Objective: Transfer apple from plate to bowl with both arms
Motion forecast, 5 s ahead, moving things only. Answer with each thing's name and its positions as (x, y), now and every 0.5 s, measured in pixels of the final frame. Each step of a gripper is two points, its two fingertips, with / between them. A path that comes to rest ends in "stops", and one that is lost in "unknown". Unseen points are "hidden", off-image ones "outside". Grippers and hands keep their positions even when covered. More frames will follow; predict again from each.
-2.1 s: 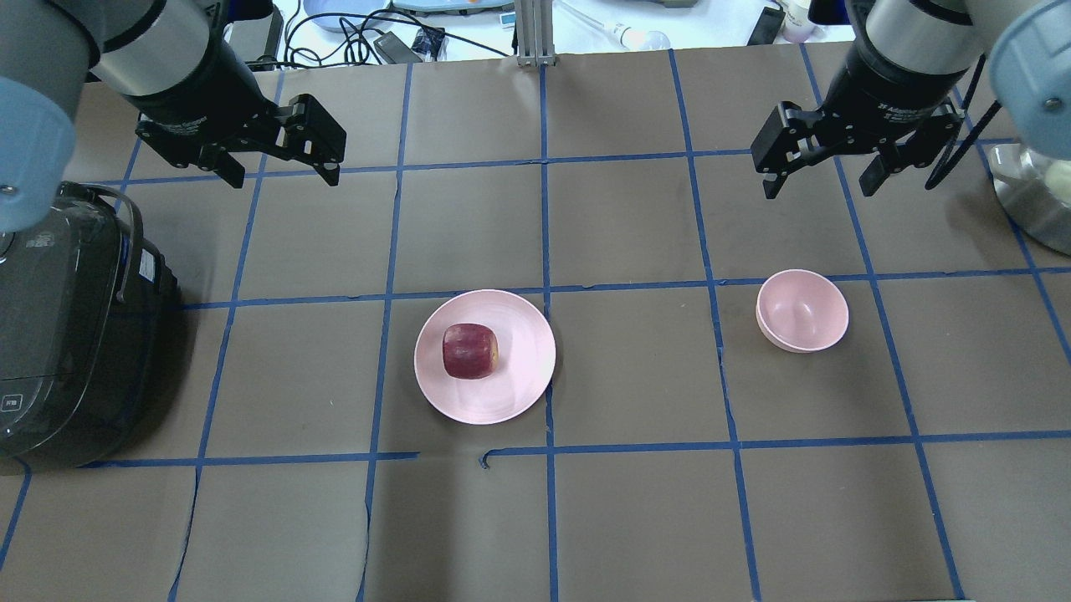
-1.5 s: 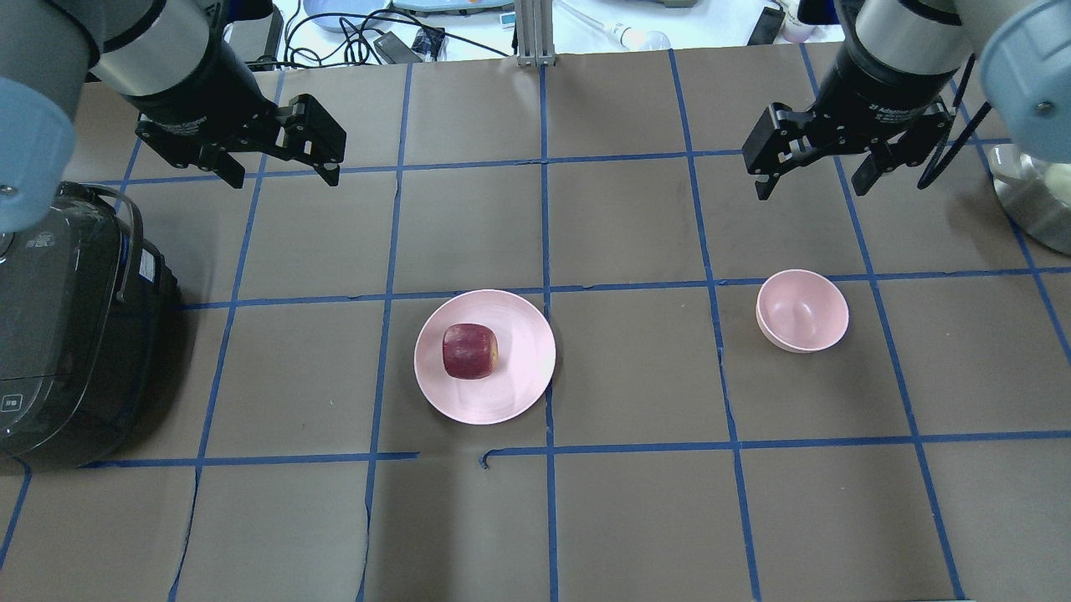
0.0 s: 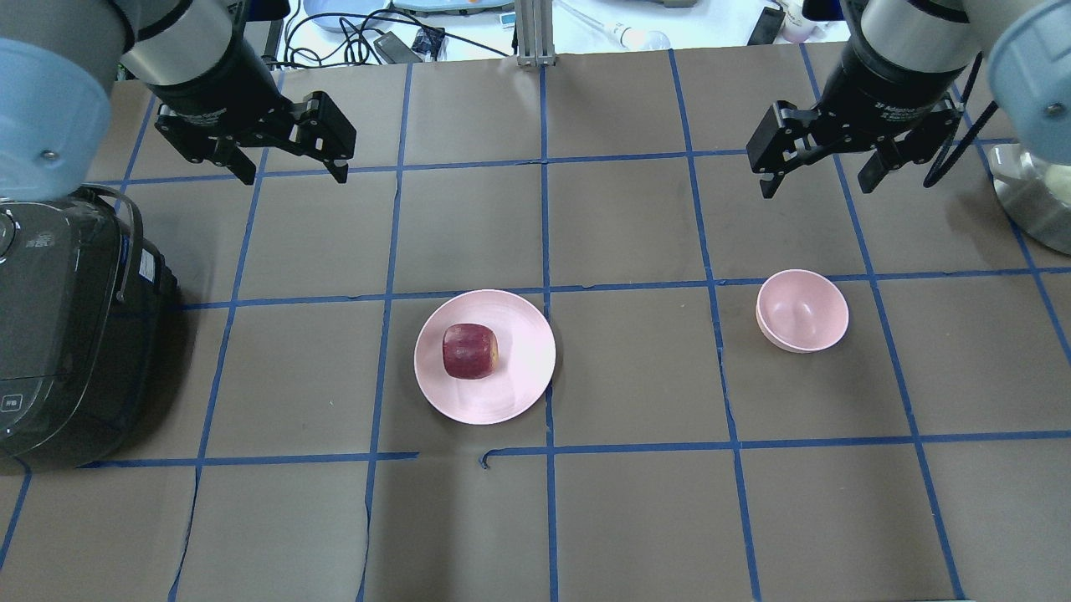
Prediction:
red apple: (470, 351) (470, 351) (470, 351) (470, 351) (470, 349) (470, 326) (462, 280) (449, 249) stops
small pink bowl: (802, 311) (802, 311) (802, 311) (802, 311) (802, 311) (802, 311) (792, 301) (764, 282) (679, 293) (646, 325) (644, 328)
robot's left gripper: (258, 179)/(343, 176) (360, 232)/(436, 225) (414, 309)/(481, 305) (433, 346)/(495, 344) (441, 346)/(500, 346) (449, 325)/(496, 324) (438, 264)/(488, 262) (425, 246)/(476, 243) stops
robot's right gripper: (770, 189)/(860, 185) (771, 189)/(861, 185) (795, 194)/(879, 192) (858, 232)/(930, 233) (831, 282)/(895, 284) (816, 308)/(869, 310) (833, 317)/(839, 317) (798, 288)/(801, 288) (710, 303)/(713, 303) (683, 333)/(686, 333) (682, 335)/(686, 335)

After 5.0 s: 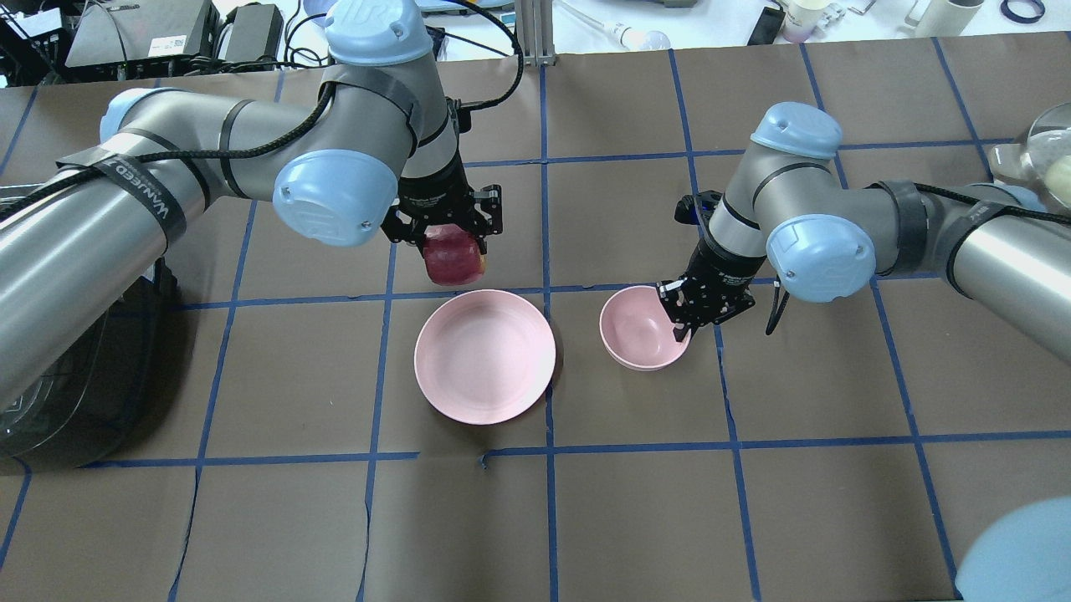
red apple: (453, 256) (468, 254) (531, 254) (614, 300) (649, 335) (652, 343) (650, 343) stops
robot's left gripper: (430, 253)/(480, 249) (436, 255)/(487, 248) (506, 258)/(556, 244) (592, 301)/(639, 282) (624, 339)/(669, 322) (624, 346)/(669, 330) (617, 340)/(676, 321) (593, 305)/(657, 287) (542, 262)/(620, 254) (410, 227)/(498, 226) (271, 195)/(362, 192)
robot's right gripper: (682, 335)/(686, 335) (672, 320)/(703, 323) (723, 243)/(787, 249) (790, 198)/(865, 207) (820, 174)/(901, 181) (823, 155)/(905, 163) (828, 145)/(912, 153) (819, 141)/(905, 147) (786, 148)/(873, 150) (753, 162)/(840, 159) (745, 175)/(831, 171)

